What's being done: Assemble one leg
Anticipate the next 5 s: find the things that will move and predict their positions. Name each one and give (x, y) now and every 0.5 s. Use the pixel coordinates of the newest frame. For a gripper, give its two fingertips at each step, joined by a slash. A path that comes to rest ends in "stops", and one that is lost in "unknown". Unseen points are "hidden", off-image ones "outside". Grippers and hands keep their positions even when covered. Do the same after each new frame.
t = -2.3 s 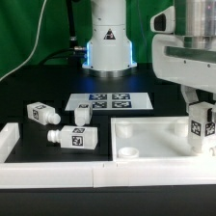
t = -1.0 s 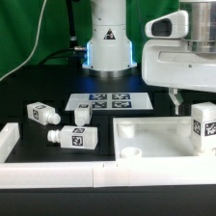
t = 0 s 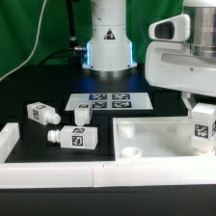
gripper: (198, 118)/outside (210, 120)/outside (208, 119)/outside (191, 119)/outside (190, 123)/outside (199, 123)/outside (206, 123)/(214, 130) (199, 121)/outside (190, 122)/outside (196, 127)/outside (199, 126)/outside

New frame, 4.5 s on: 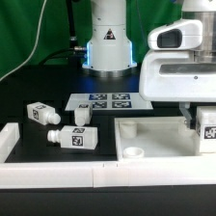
gripper: (196, 127)/outside (199, 126)/outside (206, 125)/(213, 132) (189, 122)/outside (184, 126)/outside (197, 128)/outside (202, 127)/outside (208, 127)/(210, 135) (209, 126)/(210, 136) (204, 119)/outside (187, 128)/outside

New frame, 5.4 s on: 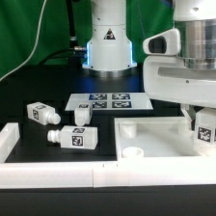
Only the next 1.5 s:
gripper: (199, 130)/outside (205, 128)/outside (210, 128)/(210, 136) (211, 121)/(212, 137)

